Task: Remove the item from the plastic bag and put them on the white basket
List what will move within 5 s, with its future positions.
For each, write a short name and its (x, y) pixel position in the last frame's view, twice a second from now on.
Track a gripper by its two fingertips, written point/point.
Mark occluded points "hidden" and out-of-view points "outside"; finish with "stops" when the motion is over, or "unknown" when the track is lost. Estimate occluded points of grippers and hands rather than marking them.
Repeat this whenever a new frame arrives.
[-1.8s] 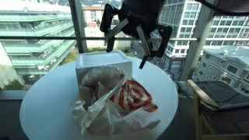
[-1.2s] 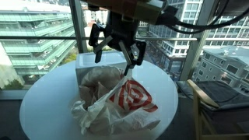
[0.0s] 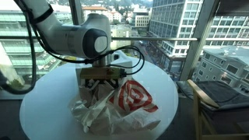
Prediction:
pale pink cloth: (95, 96) (95, 98) (95, 98) (95, 90) (89, 66) (82, 39) (90, 48) (91, 56) (91, 56) (91, 56) hidden
gripper: (112, 93)/(94, 94) (112, 102)/(99, 102) (109, 102)/(106, 102) (101, 90)/(99, 90) (94, 50)/(91, 50) (82, 15)/(80, 16) (95, 41)/(93, 42) (91, 39)/(81, 42) (110, 48)/(94, 52) (116, 76)/(99, 77) (125, 90)/(109, 91)

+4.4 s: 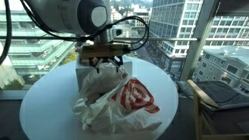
red plush radish with green leaves: hidden hidden hidden hidden hidden (102, 63) (96, 43) (96, 46) (97, 54) stops
white plastic bag with red logo: (116, 101) (116, 103) (118, 105) (118, 105) (120, 103) stops
gripper: (117, 71)/(99, 72) (121, 88)/(106, 89) (134, 94)/(118, 96) (134, 97)/(125, 98) (125, 91)/(121, 91) (109, 58)/(106, 59) (100, 33)/(98, 34) (101, 40)/(99, 41) (99, 36)/(88, 39) (100, 36)/(86, 40) (105, 43)/(91, 46)

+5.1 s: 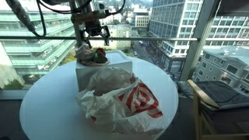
gripper: (107, 45)/(92, 48) (115, 57)/(100, 58) (117, 68)/(103, 68) (115, 74)/(101, 73) (112, 85)/(98, 84) (119, 89)/(106, 88) (124, 96)/(111, 94) (127, 101)/(114, 99) (123, 100)/(116, 99) (111, 94)/(109, 94) (100, 64)/(98, 65)

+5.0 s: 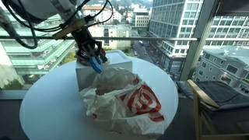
small blue dish: (96, 65) (94, 38) (99, 41) (106, 48) (110, 54) (110, 54) (110, 54) (110, 54) (110, 54) (110, 54) hidden
gripper: (100, 64)/(98, 65) (95, 37)/(94, 38) (100, 39)/(99, 41) (103, 41)/(99, 45) (104, 41)/(95, 48) (101, 49)/(92, 54) (100, 48)/(92, 52) (96, 48)/(88, 51) (103, 56)/(95, 59) (113, 70)/(103, 70) (120, 82)/(109, 82)

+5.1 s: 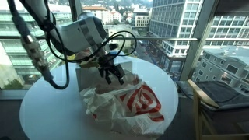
small yellow-green toy fruit: hidden hidden hidden hidden hidden hidden hidden (96, 39) (100, 42) (104, 45) (104, 52)
gripper: (122, 84)/(110, 83) (129, 94)/(116, 93) (129, 97)/(115, 97) (135, 104)/(120, 104) (136, 110)/(125, 109) (132, 102)/(125, 102) (117, 72)/(111, 74) (101, 39)/(96, 43) (106, 36)/(101, 40) (109, 45)/(104, 48) (106, 48)/(98, 51)

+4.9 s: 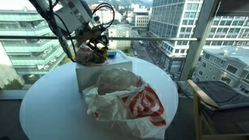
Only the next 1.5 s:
small yellow-green toy fruit: (103, 51) (106, 56) stops
gripper: (108, 49)/(101, 52) (101, 39)/(90, 45) (99, 36)/(87, 43) (103, 47)/(91, 52)

